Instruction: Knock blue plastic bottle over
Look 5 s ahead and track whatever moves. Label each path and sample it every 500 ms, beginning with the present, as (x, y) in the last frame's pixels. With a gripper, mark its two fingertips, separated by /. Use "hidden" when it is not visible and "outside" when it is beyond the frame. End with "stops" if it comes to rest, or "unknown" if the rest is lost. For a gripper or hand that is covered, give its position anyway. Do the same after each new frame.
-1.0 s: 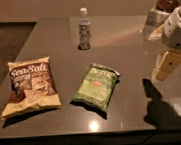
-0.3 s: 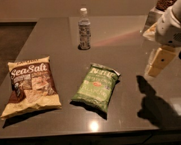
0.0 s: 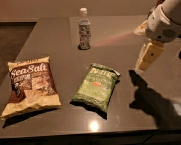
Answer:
clear plastic water bottle: (85, 31) (85, 31) (85, 31) (85, 31) (85, 31) (85, 31) (86, 30) (88, 28) (90, 27) (97, 29) (103, 32)
robot gripper: (137, 71)/(135, 32) (123, 60)/(124, 24) (108, 49)/(116, 19) (96, 39)/(109, 16) (87, 36)/(104, 18) (81, 33)/(96, 18) (80, 30)/(92, 19) (82, 28)/(90, 20) (84, 26)/(88, 21) (90, 30)/(93, 24) (96, 35)/(99, 28)

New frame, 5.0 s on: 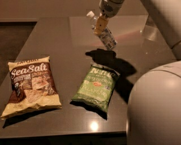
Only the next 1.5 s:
clear plastic water bottle: (103, 32) (100, 35) (95, 40) (93, 42)
robot gripper: (96, 35)/(99, 28) (94, 40)/(95, 32) (90, 45)/(90, 37) (88, 47)/(89, 39)

